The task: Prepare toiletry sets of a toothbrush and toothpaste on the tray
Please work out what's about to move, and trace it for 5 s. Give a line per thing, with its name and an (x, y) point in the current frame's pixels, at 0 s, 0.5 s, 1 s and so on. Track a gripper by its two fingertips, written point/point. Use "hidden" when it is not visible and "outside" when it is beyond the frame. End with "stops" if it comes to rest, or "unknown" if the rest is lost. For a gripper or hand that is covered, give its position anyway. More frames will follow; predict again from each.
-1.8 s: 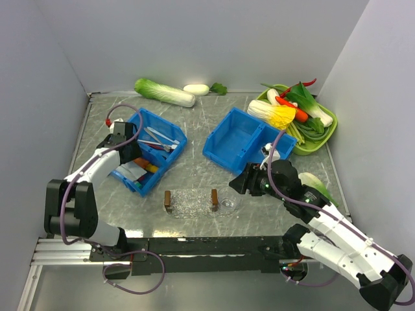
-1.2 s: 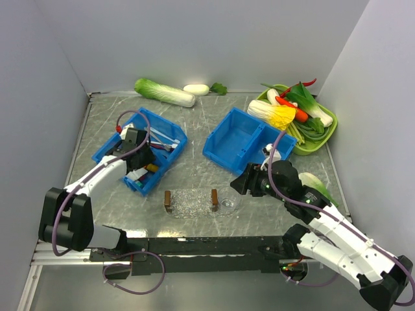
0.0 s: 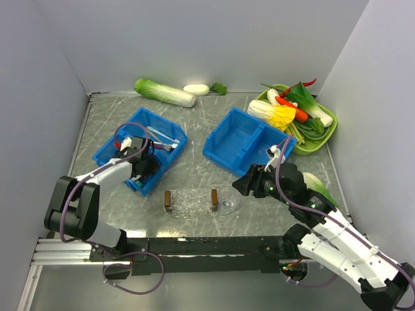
robot's left gripper: (152, 171)/(157, 166) (155, 171)/(155, 171) (152, 164)/(153, 163) (153, 169)/(158, 163) (152, 167)/(158, 160) (156, 160)/(156, 159) (150, 164)/(150, 164) (146, 164)/(146, 164) (145, 164)/(145, 164) (147, 169)/(154, 164) (147, 170)/(154, 164)

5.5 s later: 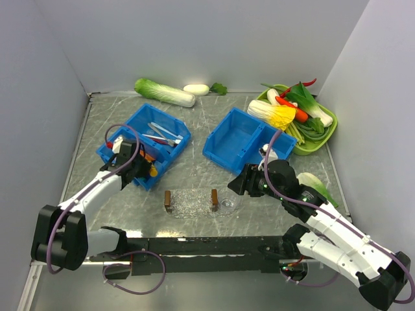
yellow toothpaste tube: (148, 166) (148, 170) (146, 171) (143, 166) (143, 152) (152, 147) (162, 150) (166, 151) (167, 151) (170, 155) (185, 164)
robot's left gripper: (149, 167)/(150, 166) (146, 170)/(146, 170) (145, 171)/(145, 171) (142, 167)/(142, 167) (141, 153)/(141, 153) (151, 152)/(151, 152) (159, 155)/(159, 155) (162, 157)/(162, 157) (163, 156)/(163, 156) (155, 154)/(171, 160) (179, 156)/(186, 167)
robot's right gripper: (229, 185)/(241, 185) (229, 184)/(241, 185) (230, 185)/(242, 185) (230, 185)/(242, 185) (223, 178)/(235, 178) (185, 154)/(197, 153) (169, 144)/(179, 145) (169, 140)/(177, 141) (169, 137)/(172, 138) (172, 142)/(172, 142) (190, 148)/(190, 148)

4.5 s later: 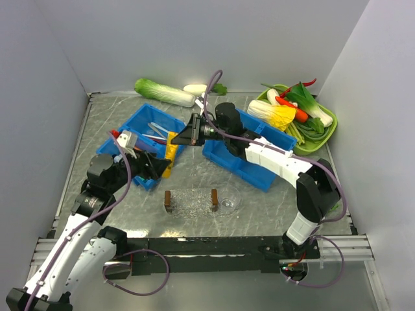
yellow toothpaste tube: (170, 154) (185, 163) (196, 171) (199, 174) (199, 181) (198, 185) (198, 185) (209, 181) (221, 177) (212, 185) (206, 189)
robot's left gripper: (156, 154)/(170, 160) (177, 155)/(185, 165) (201, 174)/(202, 182) (206, 180)/(206, 183) (204, 190)/(204, 193) (203, 193)/(203, 196) (203, 193)/(203, 196) (201, 184)/(204, 197) (172, 137)/(186, 147) (131, 125)/(151, 120) (128, 125)/(148, 119)
robot's right gripper: (172, 141)/(172, 141) (188, 147)/(188, 147) (197, 158)/(197, 158) (202, 160)/(202, 160) (207, 172)/(214, 163) (204, 174)/(209, 168) (203, 171)/(205, 168) (204, 170)/(204, 170) (230, 163)/(230, 163) (214, 174)/(214, 174) (207, 177)/(207, 177)

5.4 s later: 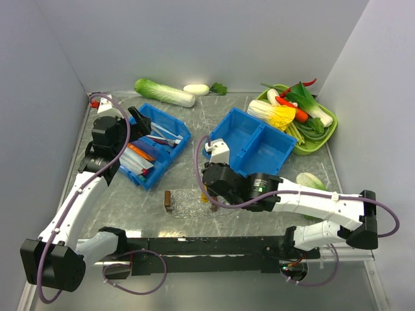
robot's right gripper: (207, 179)/(207, 179) (206, 180)/(206, 180) (205, 179)/(205, 179) (204, 179)/(204, 179) (204, 179)/(204, 179) (204, 179)/(204, 179) (204, 179)/(204, 179) (204, 181)/(204, 181) (204, 184)/(204, 184) (203, 184)/(204, 184) (197, 186)/(210, 182)

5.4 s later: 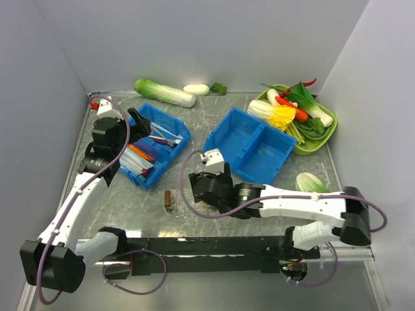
orange toothpaste tube: (141, 152) (141, 152) (141, 152) (141, 152) hidden hidden (134, 143) (143, 144) (156, 147) (163, 151) (164, 154)
robot's left gripper: (128, 128)/(148, 121) (124, 144)/(138, 135) (138, 159)/(146, 153) (144, 160)/(150, 155) (146, 161)/(150, 158) (148, 159)/(148, 159) (144, 151)/(144, 151) (144, 151)/(144, 151) (161, 157)/(161, 157) (165, 163)/(165, 163) (165, 163)/(165, 163)
robot's right gripper: (196, 185)/(216, 178) (227, 170)/(242, 168) (240, 173)/(252, 172) (242, 174)/(254, 174) (242, 174)/(253, 174) (243, 174)/(253, 173) (243, 174)/(253, 173) (228, 165)/(241, 160) (171, 182)/(184, 167) (164, 176)/(173, 163) (165, 166)/(169, 161)

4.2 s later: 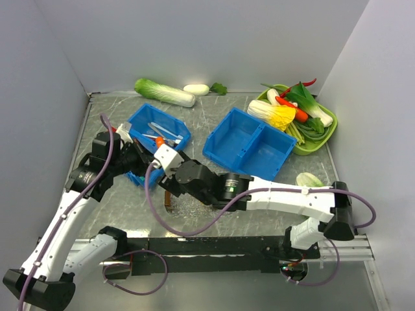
orange toothpaste tube: (162, 150) (164, 152) (165, 156) (173, 158) (194, 155) (195, 170) (195, 175) (196, 174) (196, 174) (196, 174) (197, 168)
robot's left gripper: (165, 162)/(165, 162) (165, 164)/(165, 164) (165, 162)/(165, 162) (148, 157)/(160, 149) (145, 150)/(163, 152) (182, 159)/(194, 180) (196, 173)/(203, 187) (197, 175)/(200, 181) stops
robot's right gripper: (166, 179)/(176, 164) (165, 172)/(171, 162) (168, 163)/(168, 163) (176, 166)/(176, 166) (205, 156)/(205, 156) (206, 169)/(206, 169) (202, 175)/(202, 175) (203, 174)/(203, 174) (205, 174)/(211, 170) (203, 171)/(209, 168) (201, 168)/(201, 168)

